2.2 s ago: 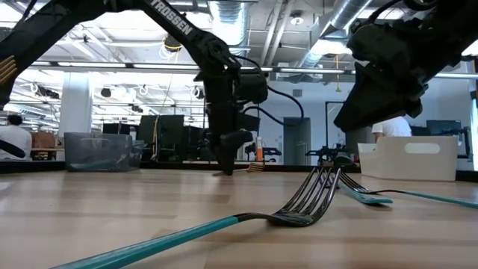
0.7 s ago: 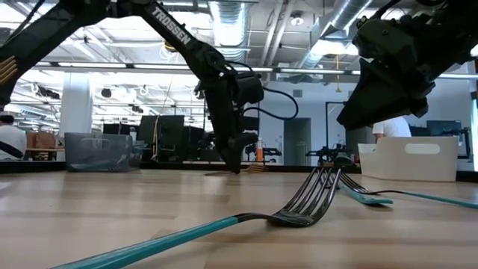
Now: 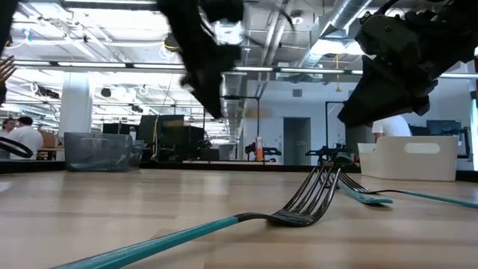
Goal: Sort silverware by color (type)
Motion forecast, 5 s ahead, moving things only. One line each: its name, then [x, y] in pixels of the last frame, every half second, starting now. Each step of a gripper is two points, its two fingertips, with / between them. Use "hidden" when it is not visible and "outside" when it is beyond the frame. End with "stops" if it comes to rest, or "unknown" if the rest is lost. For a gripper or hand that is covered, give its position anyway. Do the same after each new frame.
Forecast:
teal-handled black fork: [406, 192] [406, 192] [406, 192] [406, 192] [406, 192] [407, 192] [408, 192] [409, 192] [412, 192] [415, 192] [380, 177]
teal-handled black fork: [350, 191] [350, 191] [350, 191] [350, 191] [350, 191] [350, 191] [350, 191] [350, 191] [350, 191] [350, 191] [338, 190]
robot's left gripper: [219, 122]/[219, 122] [70, 11]/[70, 10] outside outside outside [31, 59]/[24, 49] [79, 21]/[78, 10] [105, 29]/[107, 20] [120, 60]/[123, 54] [139, 84]/[142, 77] [141, 97]/[144, 89]
robot's right gripper: [339, 118]/[347, 125] [327, 115]/[336, 122] [325, 117]/[334, 125] [320, 116]/[330, 124] [323, 120]/[333, 128] [369, 151]/[379, 155] [373, 155]/[377, 161] [385, 203]/[387, 197] [367, 170]/[371, 167] [398, 184]/[402, 178] [397, 202]/[399, 200]

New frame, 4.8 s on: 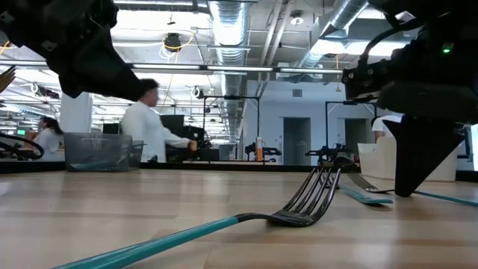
teal-handled black fork: [416, 192] [326, 155] [251, 124] [239, 121] [226, 117] [185, 104] [137, 107] [113, 143] [103, 161] stops
teal-handled black fork: [350, 191] [320, 190] [297, 190] stops
robot's left gripper: [139, 98]/[142, 91] [154, 92]/[156, 83] [186, 95]/[188, 86] [205, 74]/[209, 67] [219, 76]/[219, 75] [178, 66]/[178, 66] [144, 79]/[144, 79] [126, 108]/[126, 108] [118, 121]/[120, 124] [151, 67]/[156, 64] [163, 45]/[166, 41]
robot's right gripper: [406, 200]/[410, 195] [332, 174]/[332, 174] [226, 99]/[227, 99] [231, 90]/[232, 90] [231, 90]/[233, 90] [231, 94]/[239, 95] [228, 97]/[236, 98] [231, 102]/[240, 104] [269, 142]/[277, 140] [390, 151]/[391, 147] outside

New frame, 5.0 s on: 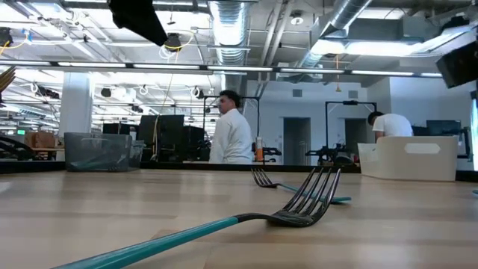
teal-handled black fork: hidden hidden hidden hidden hidden [309, 84] [266, 80] [212, 73] [158, 67] [122, 99] [104, 124]
robot's left gripper: [163, 45]/[166, 41] [169, 64]/[171, 63] [167, 58]/[169, 56] [204, 43]/[209, 39] [255, 55]/[260, 49] [258, 61]/[269, 56] [269, 51]/[280, 44] [269, 51]/[270, 51] [165, 48]/[165, 48] [130, 80]/[130, 80] [115, 106]/[115, 106]
robot's right gripper: outside outside outside [450, 166]/[450, 165] [342, 90]/[343, 90] [300, 72]/[301, 72] [295, 70]/[295, 70] [292, 70]/[296, 71] [285, 80]/[294, 83] [290, 92]/[298, 94] [289, 95]/[297, 97]

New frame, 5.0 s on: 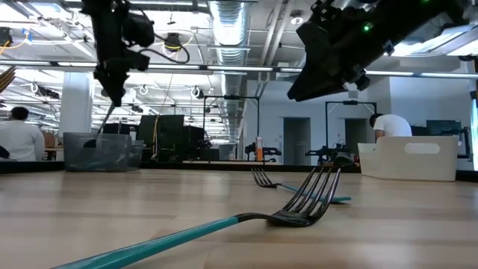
teal-handled black fork: [104, 124] [93, 158] stops
teal-handled black fork: [297, 190] [297, 190] [298, 190] [300, 190] [313, 190] [284, 183] [249, 181] [244, 182] [248, 182] [247, 160] [244, 138]
robot's left gripper: [115, 106]/[115, 106] [114, 126]/[116, 128] [137, 86]/[142, 84] [149, 49]/[151, 43] [168, 25]/[167, 16] [174, 65]/[169, 50] [184, 85]/[181, 72] [179, 106]/[178, 95] [178, 109]/[178, 99] [176, 129]/[179, 122] [188, 118]/[190, 109]
robot's right gripper: [289, 95]/[297, 97] [284, 98]/[293, 104] [269, 145]/[279, 149] [276, 188]/[288, 186] [287, 199]/[291, 198] [254, 134]/[255, 134] [237, 125]/[240, 125] [228, 177]/[242, 178] [246, 199]/[249, 198] [234, 158]/[235, 158] [233, 135]/[234, 134]

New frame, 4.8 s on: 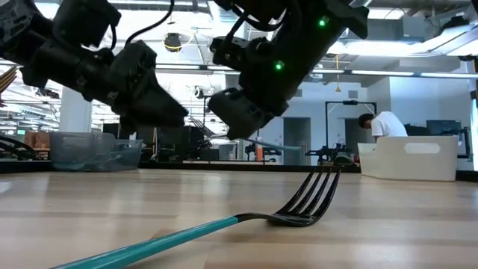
teal-handled black fork: [244, 139] [244, 137] [243, 134] [240, 130] [231, 129] [197, 125] [126, 106] [101, 117] [96, 141] [94, 152] [94, 152]
robot's left gripper: [183, 125]/[186, 117] [189, 121]/[193, 112] [189, 124]/[193, 113] [194, 118]/[195, 113] [192, 129]/[192, 129] [164, 105]/[164, 105] [111, 79]/[111, 79] [86, 89]/[86, 90] [87, 96]/[91, 102] [122, 91]/[127, 97] [136, 83]/[139, 85]
robot's right gripper: [232, 136]/[232, 136] [232, 134]/[233, 133] [231, 132]/[231, 131] [225, 127]/[225, 126] [225, 121]/[227, 119] [227, 118]/[232, 115] [230, 120]/[235, 116] [242, 128]/[247, 124] [242, 153]/[245, 149] [259, 139]/[254, 139] [276, 161]/[263, 164]

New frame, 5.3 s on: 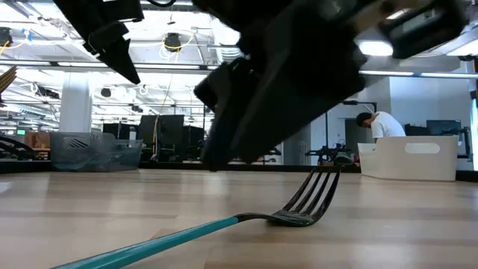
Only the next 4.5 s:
teal-handled black fork: [213, 226] [183, 214] [178, 193] [173, 138] [134, 159] [104, 175] [104, 175] [92, 175] stops
robot's left gripper: [136, 82]/[138, 83] [137, 78]/[138, 82] [138, 76]/[140, 80] [158, 88]/[154, 86] [172, 101]/[164, 105] [160, 106]/[154, 107] [132, 163]/[134, 169] [121, 179]/[122, 180] [136, 131]/[136, 131] [108, 133]/[109, 134]
robot's right gripper: [251, 164]/[221, 171] [283, 259]/[249, 246] [238, 205]/[238, 204] [198, 133]/[198, 133] [182, 102]/[183, 103] [197, 124]/[199, 125] [213, 136]/[218, 137] [223, 139]/[227, 139] [223, 138]/[227, 138] [227, 140]/[231, 139]

